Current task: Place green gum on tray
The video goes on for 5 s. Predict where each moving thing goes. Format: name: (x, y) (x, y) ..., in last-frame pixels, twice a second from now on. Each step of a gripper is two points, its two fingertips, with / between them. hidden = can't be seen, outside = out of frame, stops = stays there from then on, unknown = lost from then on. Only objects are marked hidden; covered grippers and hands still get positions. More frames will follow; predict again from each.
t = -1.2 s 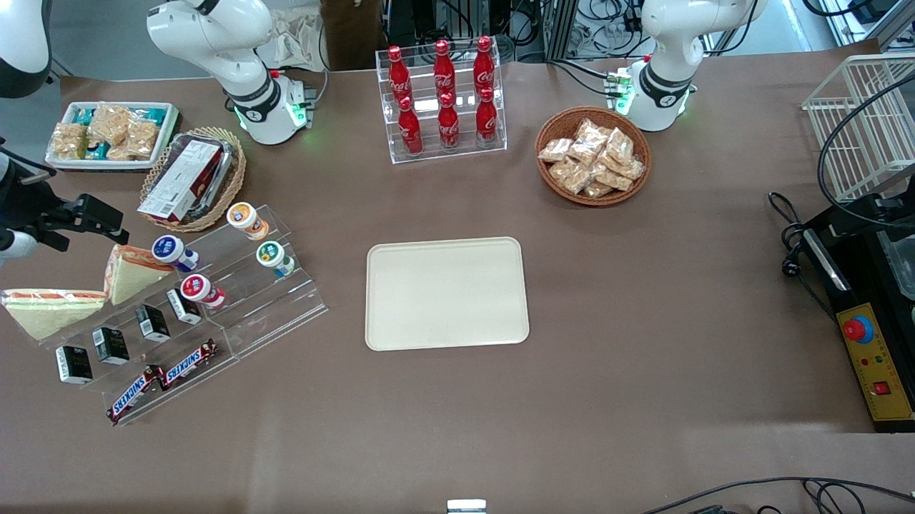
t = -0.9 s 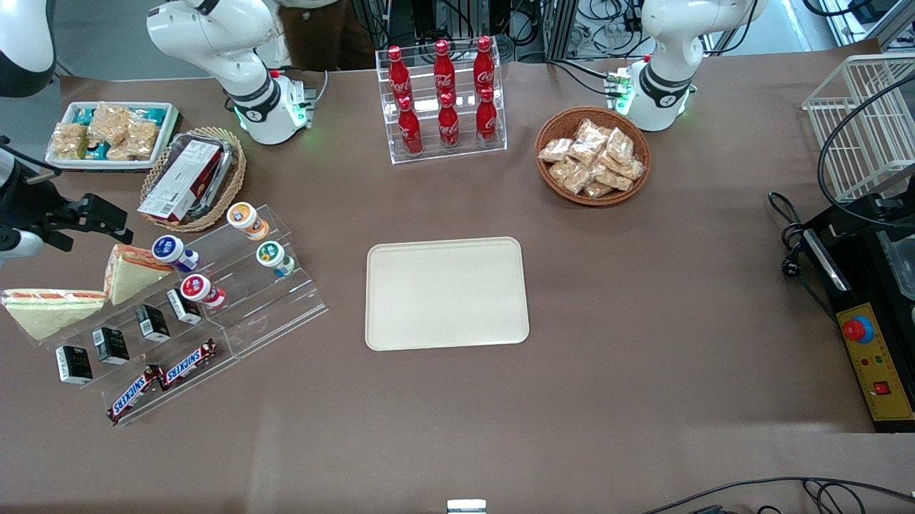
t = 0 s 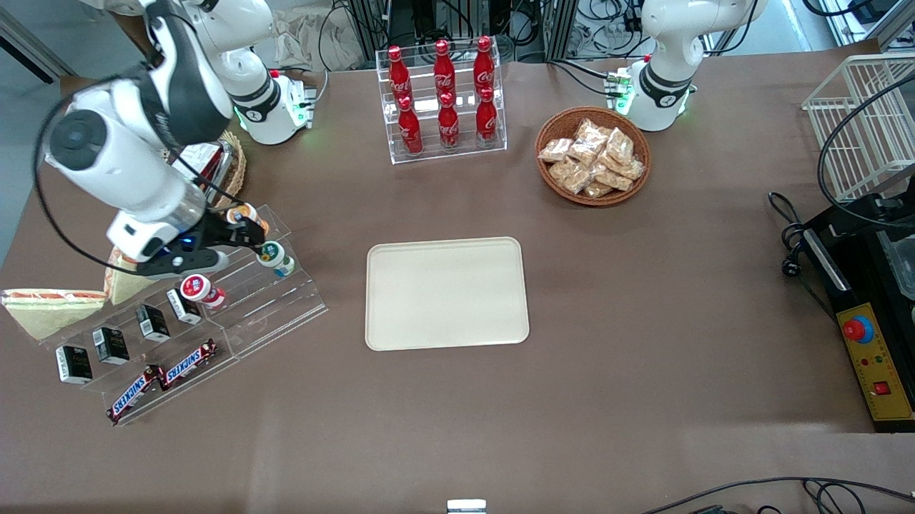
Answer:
green-lidded gum bottle: (274, 258) (274, 258) (274, 258) (274, 258) (274, 259) (262, 256) (252, 243) (295, 231) (357, 266) (377, 269) (386, 264)
gripper: (213, 258)/(259, 251) (241, 258)/(282, 253) (250, 254)/(289, 248) (256, 251)/(294, 246) (266, 251)/(287, 249) (258, 251)/(280, 249) (222, 228)/(249, 225) (284, 212)/(311, 213) (351, 251)/(375, 256) (376, 263)/(395, 268) (382, 254)/(401, 259)

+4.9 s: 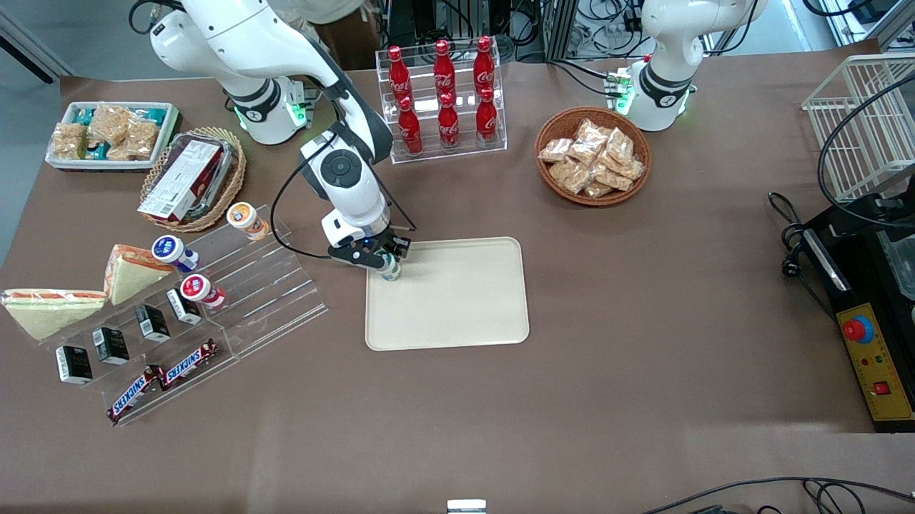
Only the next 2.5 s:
gripper: (382, 255)/(401, 259) (375, 253)/(408, 262) (347, 235)/(388, 245) (248, 229)/(299, 233) (63, 247)/(119, 240) (23, 245)/(78, 241)

